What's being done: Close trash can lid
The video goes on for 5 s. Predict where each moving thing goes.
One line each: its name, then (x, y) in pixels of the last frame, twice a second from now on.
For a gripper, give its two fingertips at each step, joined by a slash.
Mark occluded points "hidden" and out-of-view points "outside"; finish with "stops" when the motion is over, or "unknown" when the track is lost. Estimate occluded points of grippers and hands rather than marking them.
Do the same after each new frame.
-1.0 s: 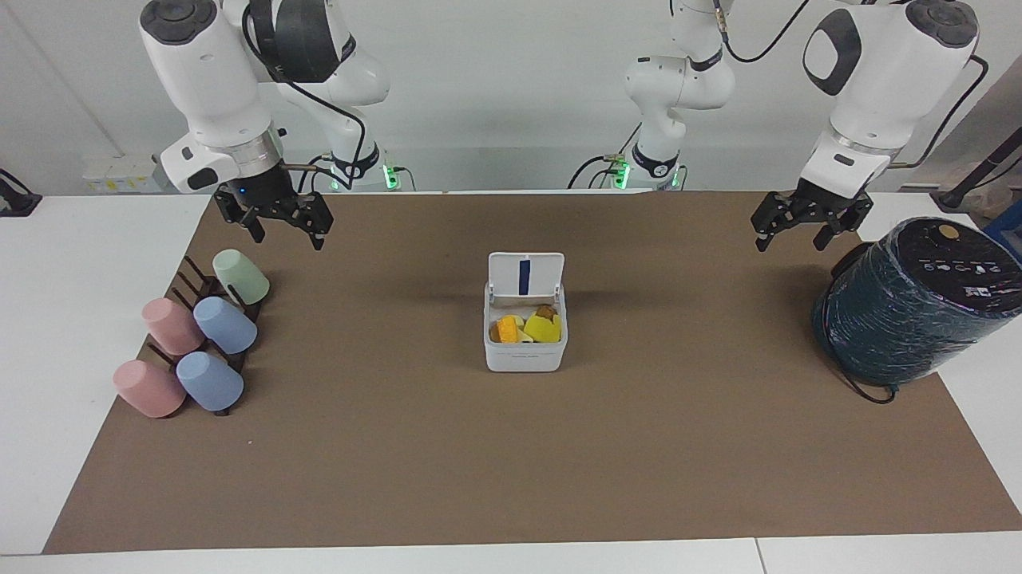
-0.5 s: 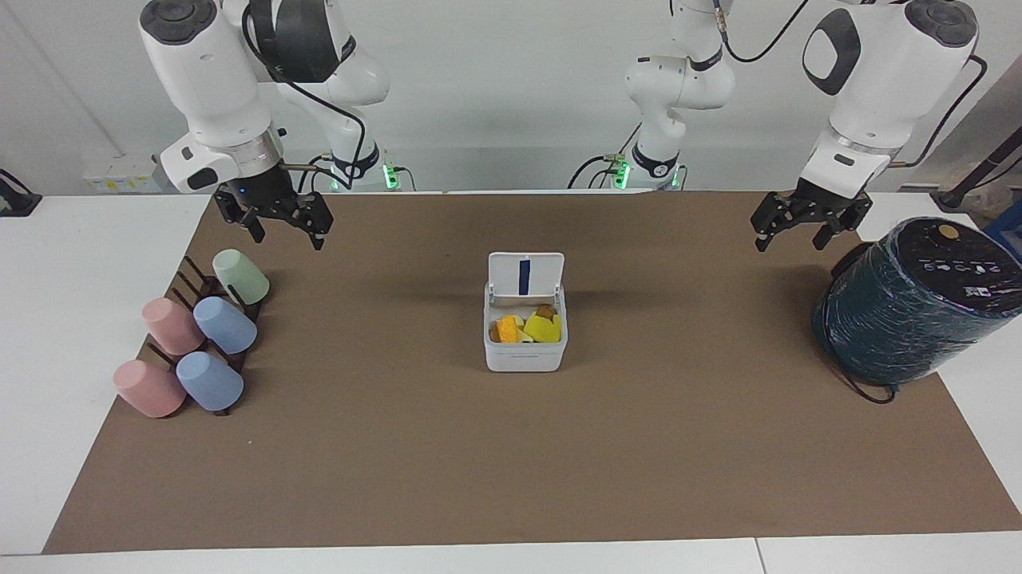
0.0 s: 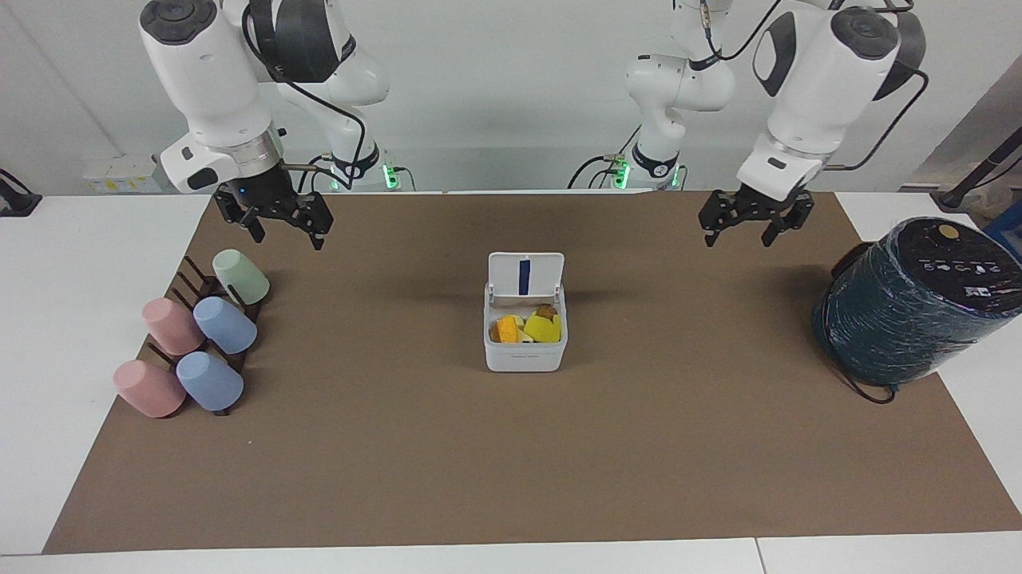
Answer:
white trash can lid: (525, 276) (525, 276) (525, 276) (525, 276) (525, 284) (525, 297) (525, 309) stops
robot's left gripper: (715, 241)/(768, 240) (620, 220)/(649, 219) (554, 222)/(564, 223) (526, 257)/(536, 257) (521, 277)/(530, 278) (534, 303)/(540, 303) (527, 325)/(532, 325) (524, 334)/(528, 334) (523, 335)/(528, 334) (593, 324)/(599, 323) (694, 298)/(704, 297)

